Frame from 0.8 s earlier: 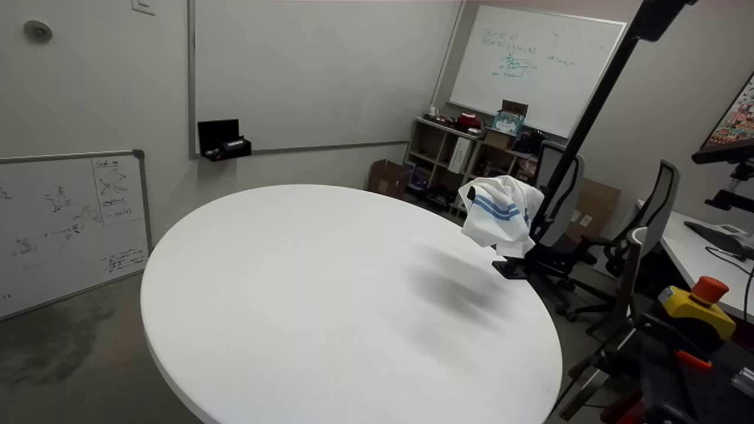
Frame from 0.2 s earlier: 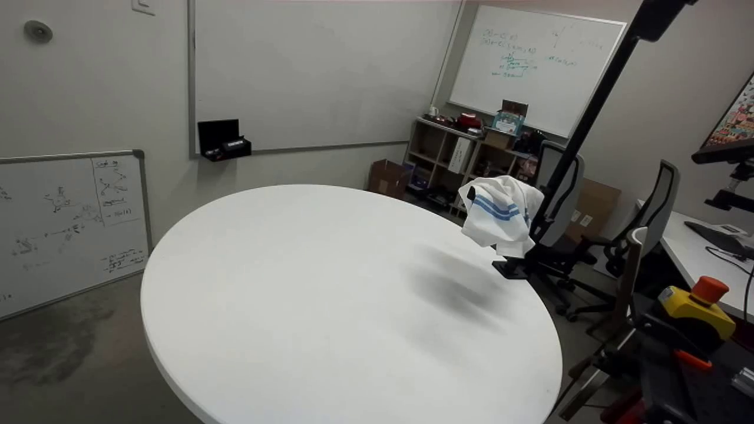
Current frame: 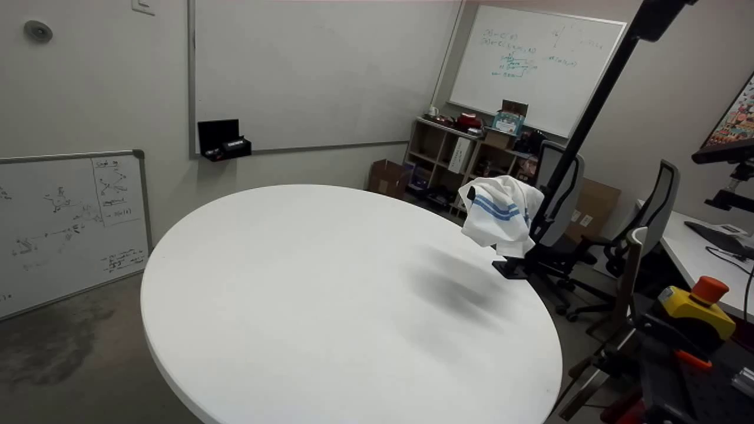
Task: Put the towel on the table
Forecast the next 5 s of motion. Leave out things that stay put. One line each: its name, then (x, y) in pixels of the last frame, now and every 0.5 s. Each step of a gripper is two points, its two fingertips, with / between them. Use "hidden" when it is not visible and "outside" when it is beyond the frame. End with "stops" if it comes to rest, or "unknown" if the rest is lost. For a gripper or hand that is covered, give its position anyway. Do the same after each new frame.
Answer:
gripper: (644, 36)/outside (638, 34)/outside (598, 46)/(571, 19) (549, 75)/(518, 58) (527, 111)/(494, 102) (524, 141)/(490, 136) (522, 158)/(488, 155) (521, 170)/(487, 169) (521, 179)/(487, 179) (520, 188)/(488, 189) (508, 191)/(496, 191)

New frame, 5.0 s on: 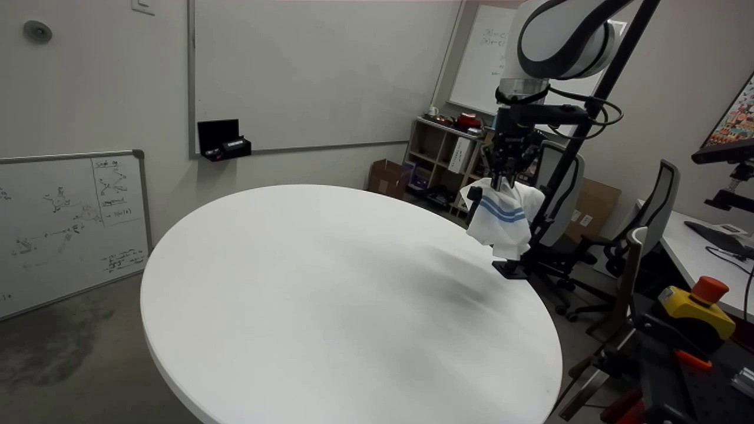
white towel with blue stripes: (502, 216) (500, 210) (495, 192) (485, 153) (460, 121) (457, 131) (473, 169) (476, 221) (464, 251) (454, 274) (436, 309)
gripper: (508, 191)/(496, 191) (503, 190)/(501, 190) (498, 155)/(497, 154) (499, 80)/(498, 79) outside outside (520, 60)/(519, 59) (513, 138)/(512, 138) (490, 175)/(489, 175) (484, 206)/(482, 206) (500, 211)/(477, 217)

